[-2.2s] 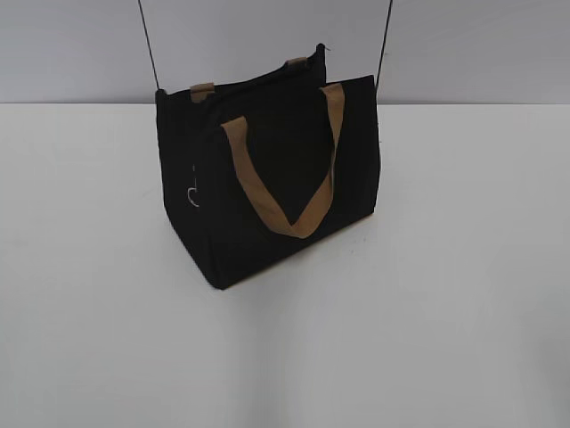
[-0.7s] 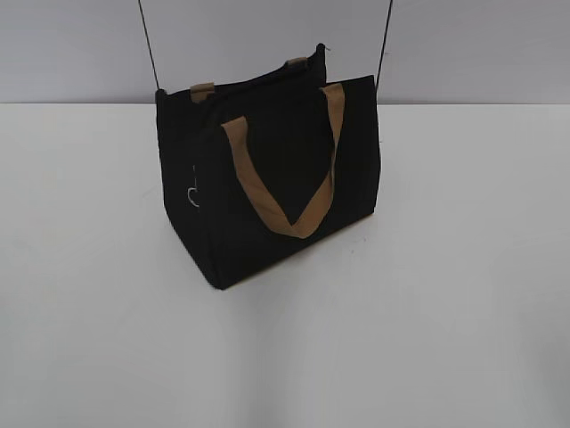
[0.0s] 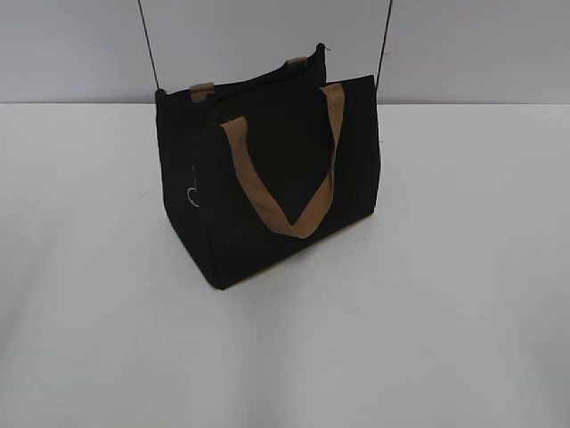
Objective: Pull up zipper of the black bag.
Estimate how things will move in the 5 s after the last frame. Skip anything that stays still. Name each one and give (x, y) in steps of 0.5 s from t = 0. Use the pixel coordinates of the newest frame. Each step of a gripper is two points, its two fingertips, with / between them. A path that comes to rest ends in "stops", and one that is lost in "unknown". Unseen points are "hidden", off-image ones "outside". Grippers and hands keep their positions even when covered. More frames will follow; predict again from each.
metal zipper pull with ring: (193, 190) (193, 190) (193, 190) (193, 190) (196, 193) (201, 199) (204, 199) (205, 198) (202, 193) (186, 169) (175, 132)
robot's left gripper: outside outside (99, 194)/(138, 204) (162, 223)/(195, 237) (180, 208)/(212, 223) (199, 211)/(225, 223) (209, 212)/(228, 222) (215, 211)/(227, 217) (218, 217)/(219, 218) (203, 199)/(203, 199) (169, 144)/(169, 145)

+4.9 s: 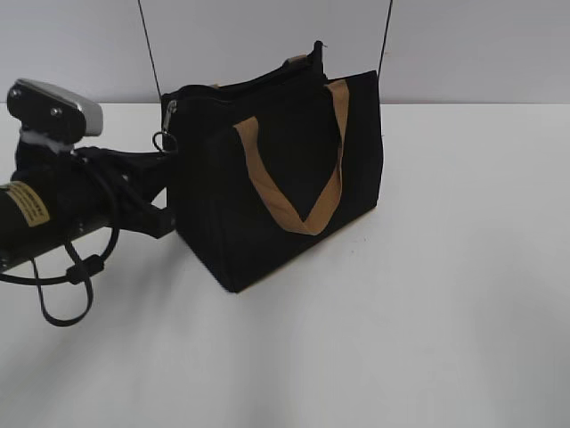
metal zipper pull with ring: (167, 131) (202, 133) (195, 117) (197, 107) (197, 107) (197, 106) (196, 104) (196, 103) (197, 103) (211, 95) (228, 85)
robot's left gripper: (179, 163)/(180, 163) (136, 114)/(137, 114) (124, 101)/(124, 102) (124, 80)/(124, 80) (124, 80)/(124, 80) (124, 80)/(124, 80) (124, 80)/(124, 80) (124, 79)/(124, 80) (124, 78)/(124, 78) (123, 82)/(124, 82) (115, 94)/(116, 95)
robot's right gripper: outside outside (535, 135)/(561, 112) (417, 129)/(441, 103) (291, 141)/(316, 113) (213, 112)/(237, 87) (197, 131)/(221, 107) (193, 136)/(216, 117) (204, 127)/(206, 125) (209, 121)/(209, 121) (240, 97)/(240, 97)

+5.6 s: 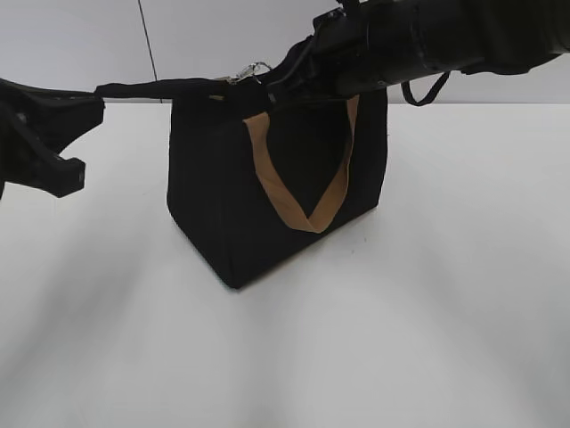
metal zipper pull with ring: (248, 72) (249, 52) (291, 44) (328, 35) (336, 37) (329, 56) (322, 75) stops
robot's left gripper: (98, 103)/(98, 103) (86, 100)/(86, 100) (84, 102)/(84, 102) (84, 103)/(84, 103) (85, 104)/(85, 104) (86, 104)/(86, 104) (76, 100)/(94, 106) (58, 131)/(96, 138) outside/(14, 159) outside outside
robot's right gripper: (268, 87)/(268, 87) (266, 56)/(266, 56) (303, 48)/(303, 48) (346, 38)/(347, 38) (345, 41)/(345, 41) (333, 48)/(349, 41) (322, 53)/(345, 43) (346, 75)/(367, 62) (430, 132)/(456, 120) outside outside

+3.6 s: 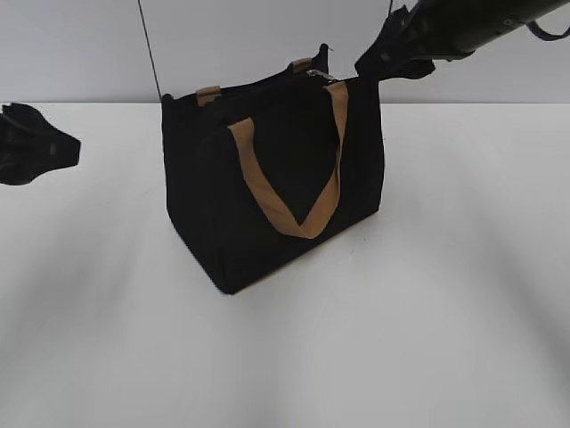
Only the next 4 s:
robot's left gripper: (45, 143)/(85, 148) outside outside outside outside stops
robot's right gripper: (358, 81)/(380, 68) (478, 146)/(509, 137) outside outside outside stops

